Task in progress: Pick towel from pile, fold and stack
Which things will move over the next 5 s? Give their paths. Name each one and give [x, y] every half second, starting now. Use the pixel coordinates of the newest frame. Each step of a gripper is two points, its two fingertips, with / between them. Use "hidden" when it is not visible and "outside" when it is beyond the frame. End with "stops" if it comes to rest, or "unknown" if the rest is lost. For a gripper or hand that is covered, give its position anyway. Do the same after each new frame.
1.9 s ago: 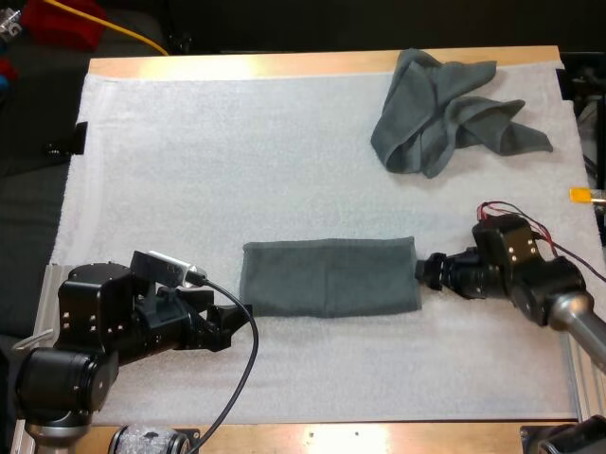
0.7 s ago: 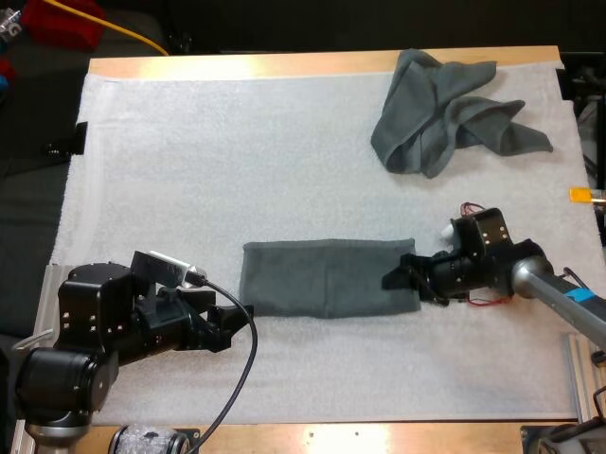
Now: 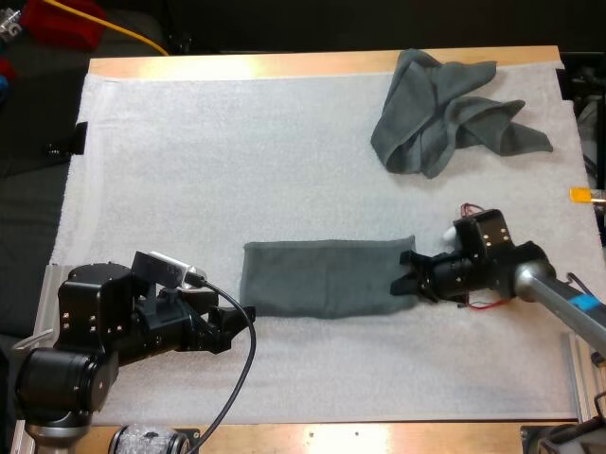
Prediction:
folded gray towel: [330, 278] [379, 280] [401, 277] [403, 276] [389, 277] [384, 279] stops
robot's right gripper: [400, 284]/[400, 284] [455, 280]/[456, 280] [495, 262]/[496, 262] [445, 274]/[446, 274] [388, 283]/[389, 282] [373, 289]/[376, 288] [346, 287]/[374, 281] [325, 303]/[353, 294] [323, 293]/[352, 284] [362, 273]/[397, 257] [399, 279]/[435, 258]

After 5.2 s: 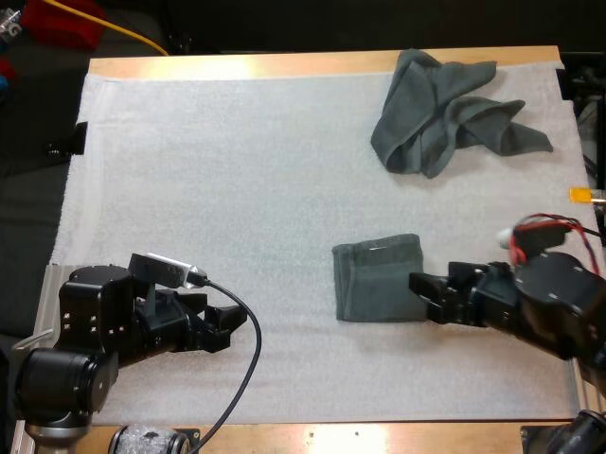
folded gray towel: [380, 280] [380, 280] [380, 280] [380, 280] [380, 280] [380, 280] [392, 279] [402, 279] [343, 262] [270, 252] [223, 254]
robot's left gripper: [208, 301]/[244, 304] [224, 283]/[258, 284] [275, 265]/[307, 263] [318, 285]/[348, 273] [333, 284]/[362, 268] [343, 293]/[373, 276] [378, 298]/[411, 281] [396, 292]/[397, 292] [353, 261]/[354, 260] [265, 246]/[266, 246] [220, 243]/[221, 243]
robot's right gripper: [413, 281]/[450, 258] [424, 294]/[461, 272] [427, 298]/[465, 276] [428, 298]/[465, 277] [428, 298]/[465, 277] [428, 298]/[465, 277] [431, 304]/[469, 283] stops

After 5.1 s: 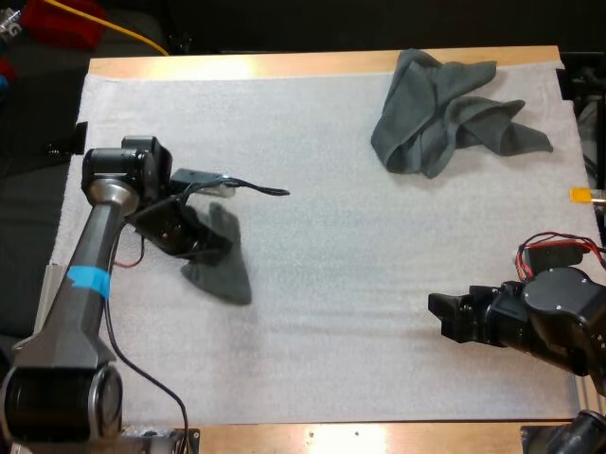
folded gray towel: [216, 254] [181, 253] [169, 259] [160, 264] stops
robot's left gripper: [212, 251]/[213, 251] [163, 249]/[165, 248] [146, 257]/[148, 257] [114, 261]/[155, 256] [120, 249]/[164, 240] [142, 275]/[182, 266] [146, 283]/[186, 273] [137, 232]/[177, 221] [148, 245]/[186, 235] [144, 209]/[182, 196] [125, 190]/[168, 177]
robot's right gripper: [432, 302]/[470, 282] [432, 302]/[470, 282] [432, 302]/[470, 282] [432, 302]/[470, 282] [432, 302]/[470, 282] [432, 302]/[470, 282] [432, 302]/[470, 282] [432, 302]/[470, 282] [432, 302]/[470, 282] [432, 302]/[470, 282] [447, 279]/[490, 260]

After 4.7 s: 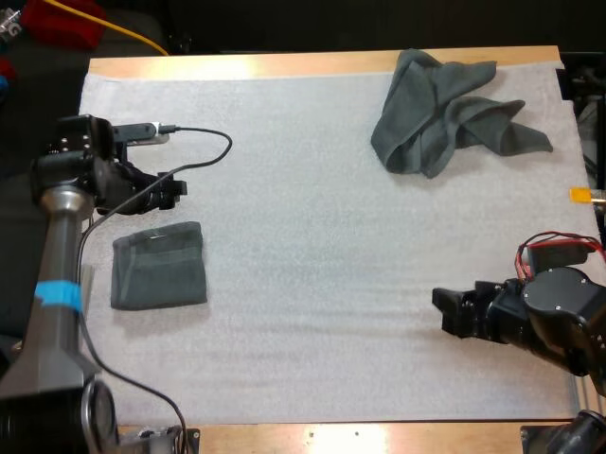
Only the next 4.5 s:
robot's left gripper: [133, 193]/[174, 180] [119, 190]/[163, 178] [146, 194]/[194, 192] [124, 232]/[177, 233] [110, 320]/[166, 326] [110, 389]/[167, 397] [122, 367]/[176, 376] [138, 329]/[189, 338] [141, 323]/[191, 332] [141, 323]/[191, 332]
robot's right gripper: [437, 296]/[477, 277] [470, 259]/[515, 243] [547, 235]/[598, 230] [573, 260]/outside [598, 310]/outside [595, 370]/outside [594, 347]/outside [578, 320]/outside [559, 322]/outside [559, 321]/outside

